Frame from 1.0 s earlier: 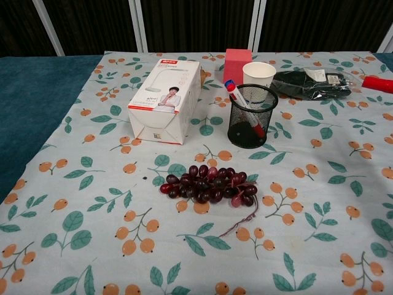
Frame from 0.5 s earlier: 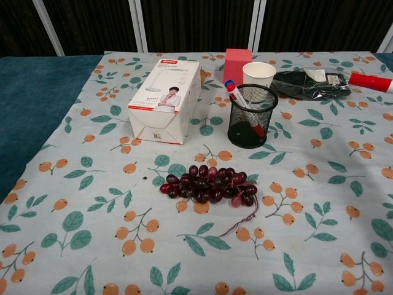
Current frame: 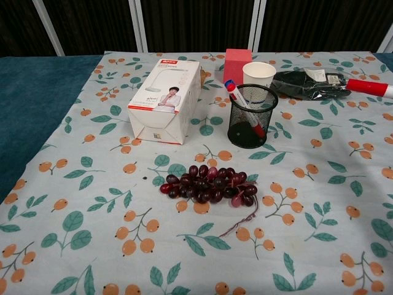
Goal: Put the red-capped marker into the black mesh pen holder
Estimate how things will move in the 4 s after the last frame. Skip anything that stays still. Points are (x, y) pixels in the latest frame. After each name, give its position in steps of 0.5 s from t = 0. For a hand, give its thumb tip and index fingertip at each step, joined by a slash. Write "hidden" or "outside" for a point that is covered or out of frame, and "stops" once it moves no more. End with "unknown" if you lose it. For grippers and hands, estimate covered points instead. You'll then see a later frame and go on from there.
red-capped marker with teal barrel: (388, 91) (368, 78) (330, 61) (307, 63) (296, 78) (283, 89) (269, 101) (263, 110) (263, 110)
five-fingered robot hand: outside (372, 85)/(374, 66) (337, 70)/(337, 52) (315, 69)/(312, 54) (309, 81)/(301, 67) (295, 89)/(285, 74) (289, 92)/(264, 62) (314, 94)/(277, 31) (378, 98)/(359, 7)

